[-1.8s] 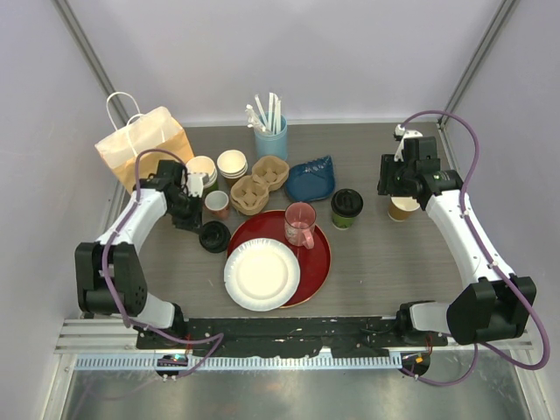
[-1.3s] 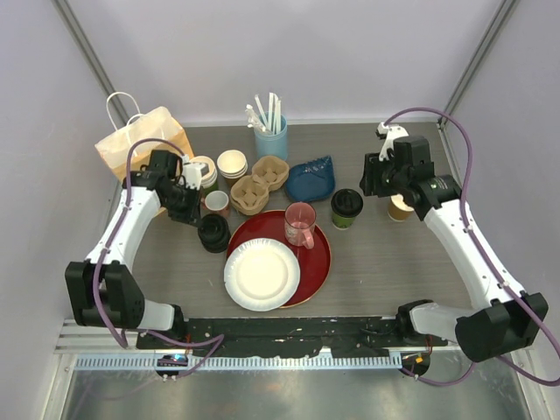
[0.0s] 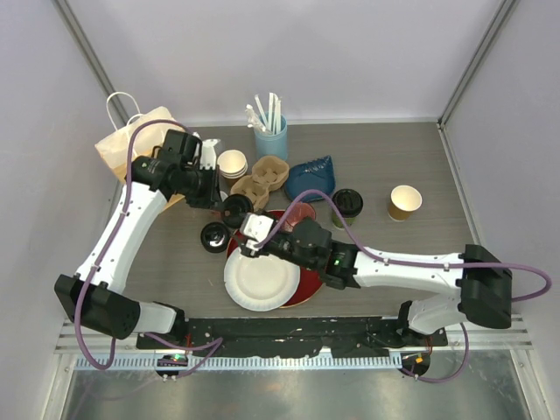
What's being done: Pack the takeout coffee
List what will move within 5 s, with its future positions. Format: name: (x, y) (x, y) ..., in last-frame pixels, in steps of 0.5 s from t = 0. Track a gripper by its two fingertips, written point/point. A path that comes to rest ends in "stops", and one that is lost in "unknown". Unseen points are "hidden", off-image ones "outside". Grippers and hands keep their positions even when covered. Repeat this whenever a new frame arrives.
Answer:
black plastic cup lid: (237, 210) (238, 202) (238, 203) (237, 205) (237, 207) (246, 223) (252, 235) (252, 235) (250, 235) (247, 221) (244, 206)
robot's left gripper: (222, 208)/(223, 208) (222, 203)/(222, 203) (223, 200)/(223, 200) (223, 199)/(223, 199) (224, 199)/(225, 199) (199, 200)/(202, 199) (200, 220)/(208, 219) (200, 218)/(209, 217) (201, 218)/(210, 217) (203, 216)/(211, 215) (208, 200)/(222, 201)
robot's right gripper: (232, 233)/(240, 214) (225, 222)/(232, 206) (221, 222)/(227, 207) (224, 219)/(231, 203) (223, 212)/(231, 194) (230, 212)/(240, 194) (250, 222)/(259, 210) (254, 231)/(263, 220) (257, 233)/(259, 229) (256, 225)/(257, 223) (250, 200)/(252, 198)

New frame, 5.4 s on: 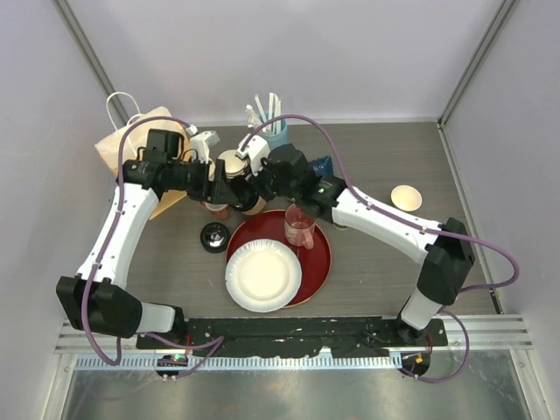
black plastic cup lid: (242, 194) (242, 197) (237, 198) (233, 209) (247, 241) (262, 259) (263, 267) (263, 267) (264, 266) (265, 263) (279, 238)
robot's left gripper: (221, 196)/(236, 199) (237, 194)/(241, 195) (239, 199)/(243, 201) (229, 187)/(231, 194) (255, 246)/(252, 249) (263, 263)/(261, 264) (263, 269)/(262, 270) (263, 269)/(262, 270) (264, 267)/(262, 268) (263, 265)/(262, 266) (261, 255)/(254, 259)
robot's right gripper: (250, 182)/(251, 181) (249, 186)/(251, 184) (253, 196)/(264, 181) (290, 184)/(304, 164) (302, 204)/(308, 179) (285, 246)/(278, 218) (269, 255)/(257, 233) (259, 256)/(249, 239) (259, 253)/(255, 248) (258, 250)/(257, 249) (264, 236)/(264, 235)

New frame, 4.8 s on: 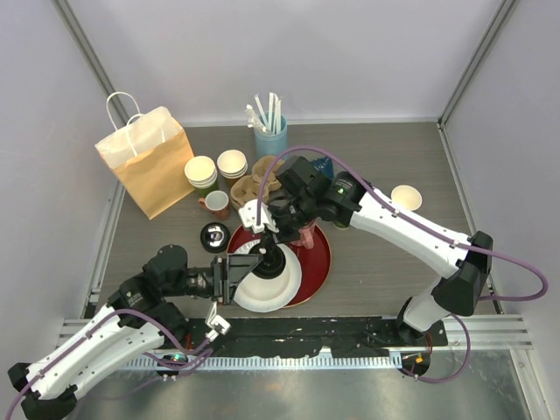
black plastic cup lid: (267, 261) (299, 201) (354, 167) (398, 175) (401, 185) (405, 194) (405, 196) stops
robot's left gripper: (263, 258)/(256, 262) (253, 238)/(242, 246) (233, 185)/(228, 214) (209, 171)/(228, 196) (227, 187)/(246, 207) stops
robot's right gripper: (262, 244)/(261, 243) (293, 185)/(293, 184) (379, 150)/(380, 149) (413, 175)/(415, 175) (418, 187)/(420, 187) (419, 192)/(420, 192) (421, 193)/(422, 193) stops

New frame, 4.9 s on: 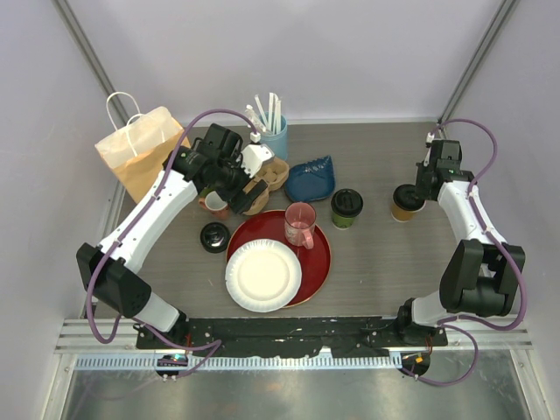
robot's left gripper: (231, 186)/(249, 208) (232, 186)/(249, 208) (232, 186)/(249, 208) (234, 185)/(251, 208) (251, 176)/(265, 192) (318, 185)/(326, 191) (328, 194)/(336, 196) (335, 199)/(341, 201) (338, 203)/(343, 203) (338, 203)/(343, 204) (336, 206)/(344, 208)
robot's right gripper: (423, 195)/(424, 196) (424, 197)/(425, 198) (425, 198)/(426, 198) (419, 197)/(430, 199) (410, 172)/(435, 175) (355, 190)/(366, 189) (351, 194)/(361, 193) stops

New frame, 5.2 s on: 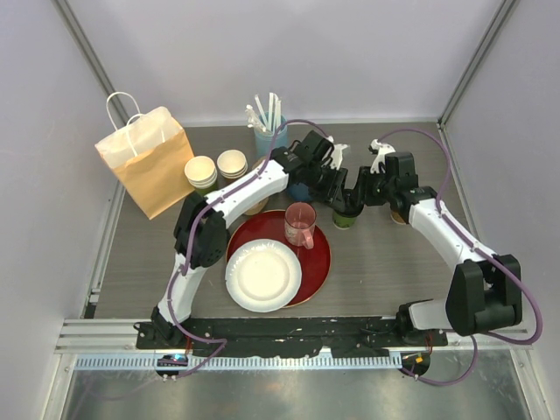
robot's left gripper: (335, 206)/(344, 208) (337, 192)/(346, 196) (337, 177)/(346, 181) (345, 181)/(353, 183) (346, 187)/(353, 189) (346, 190)/(352, 192) (346, 191)/(350, 192) (345, 190)/(349, 192) (343, 187)/(347, 189) (343, 190)/(349, 193) (337, 188)/(345, 192)
robot's right gripper: (351, 196)/(360, 196) (348, 193)/(362, 191) (344, 206)/(353, 190) (349, 213)/(350, 201) (351, 211)/(351, 200) (352, 213)/(353, 202) (352, 213)/(353, 205) (351, 213)/(351, 206) (349, 210)/(350, 205) (348, 217)/(351, 203) (344, 217)/(349, 202)

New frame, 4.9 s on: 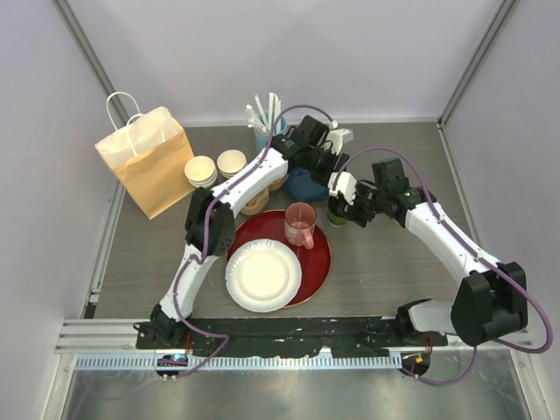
robot's left gripper: (338, 189)/(346, 193) (333, 182)/(343, 186) (323, 187)/(333, 190) (329, 190)/(338, 190) (331, 196)/(339, 196) (332, 197)/(339, 197) (333, 199)/(340, 199) (334, 200)/(341, 200) (332, 198)/(338, 198) (331, 198)/(337, 198) (330, 193)/(337, 193)
robot's right gripper: (345, 217)/(349, 202) (339, 214)/(347, 198) (350, 184)/(363, 181) (359, 191)/(367, 194) (353, 194)/(362, 196) (351, 194)/(359, 196) (353, 194)/(358, 196) (353, 194)/(358, 196) (353, 196)/(356, 198) stops

